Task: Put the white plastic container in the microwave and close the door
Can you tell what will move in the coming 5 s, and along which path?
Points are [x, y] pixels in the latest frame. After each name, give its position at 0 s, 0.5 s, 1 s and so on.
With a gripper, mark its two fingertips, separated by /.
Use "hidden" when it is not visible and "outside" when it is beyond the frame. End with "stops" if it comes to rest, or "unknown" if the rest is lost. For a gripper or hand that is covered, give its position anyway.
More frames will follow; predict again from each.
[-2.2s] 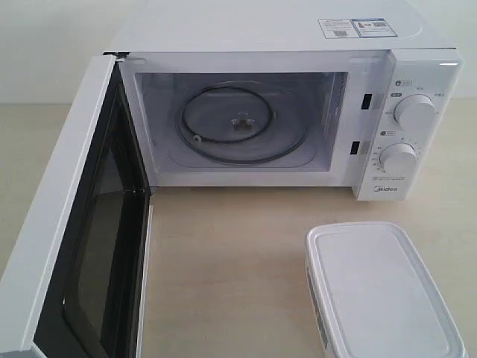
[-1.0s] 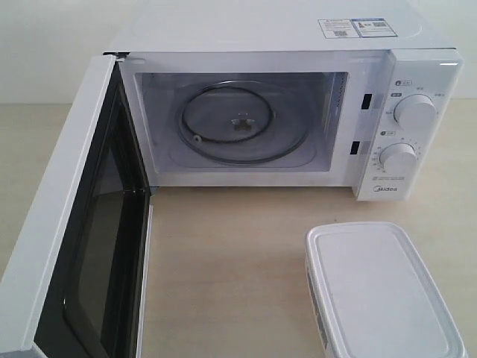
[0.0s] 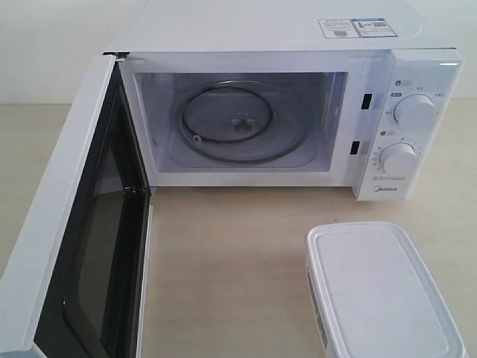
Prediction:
robot's right gripper: outside outside outside [401, 101]/[401, 101] [335, 115]/[335, 115] [428, 133]/[428, 133] [462, 252]/[465, 254] [435, 292]/[463, 307] [408, 271]/[433, 287] [408, 272]/[432, 288] [406, 275]/[430, 291]

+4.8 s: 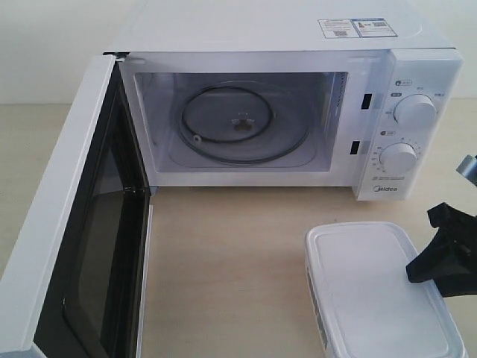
white plastic container: [381, 297] [367, 294] [353, 286] [310, 264] [296, 245] [269, 265] [312, 247] [330, 218] [314, 208] [285, 203] [255, 175]
robot's right gripper: [406, 274]/[430, 290] [412, 288]/[420, 294] [401, 278]/[408, 283] [375, 263]/[378, 268] [374, 265]/[376, 270] [346, 302]/[349, 305] [384, 265]/[387, 272] [399, 253]/[402, 260] [368, 249]/[371, 256] [326, 231]/[329, 238] [277, 195]/[280, 202]

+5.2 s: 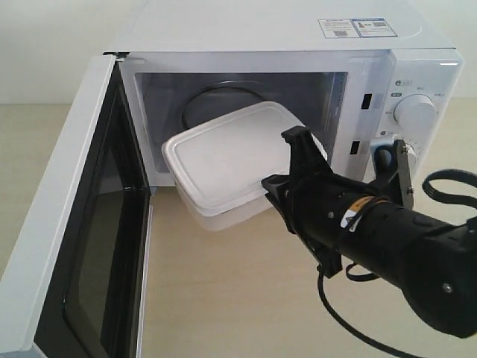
white plastic container: [243, 164] [232, 133] [232, 128] [233, 122] [233, 117] [238, 122] [238, 122] [238, 122] [238, 122] [237, 121] [237, 117]
robot's right gripper: [267, 182]/[270, 189] [249, 150]/[250, 156] [245, 132]/[246, 139] [249, 115]/[249, 121] [244, 128]/[245, 134] [237, 109]/[247, 134] [220, 147]/[234, 155] [230, 136]/[230, 136] [230, 129]/[230, 129] [235, 143]/[236, 143] [232, 126]/[232, 126]

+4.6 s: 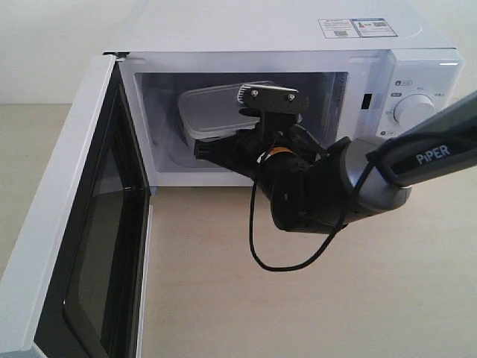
robot's right gripper: [239, 136]/[239, 136] [231, 130]/[231, 130] [196, 151]/[196, 151] [240, 190]/[240, 190] [313, 311]/[313, 310] [353, 304]/[353, 304] [353, 304]/[353, 304] [394, 272]/[394, 271] outside outside outside

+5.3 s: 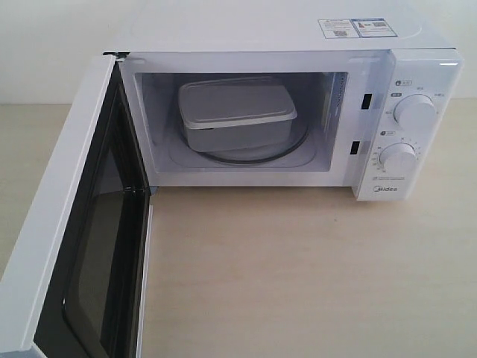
white microwave door: [86, 237] [86, 237] [86, 237] [86, 237] [86, 237] [86, 237] [86, 237] [88, 237] [129, 236] [219, 211] [242, 181]
robot's left gripper: outside outside outside outside outside outside outside [32, 198]/[33, 200] [83, 210]/[84, 213] [207, 183]/[208, 185] [255, 113]/[257, 114]

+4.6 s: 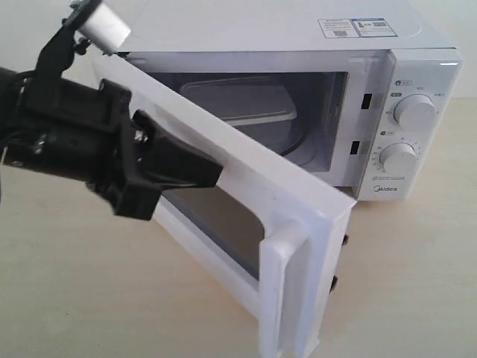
white microwave door: [230, 204] [244, 177] [251, 159] [251, 155] [251, 155] [251, 155] [251, 155] [251, 155] [251, 155] [251, 155] [248, 142]
robot's left gripper: [219, 173]/[221, 175] [256, 112]/[258, 113] [260, 112]/[262, 114] [196, 66]/[198, 68] outside stops
robot's right gripper: outside outside outside outside outside outside outside [421, 69]/[421, 70] [335, 125]/[335, 125] [318, 117]/[318, 117] [318, 94]/[319, 94]

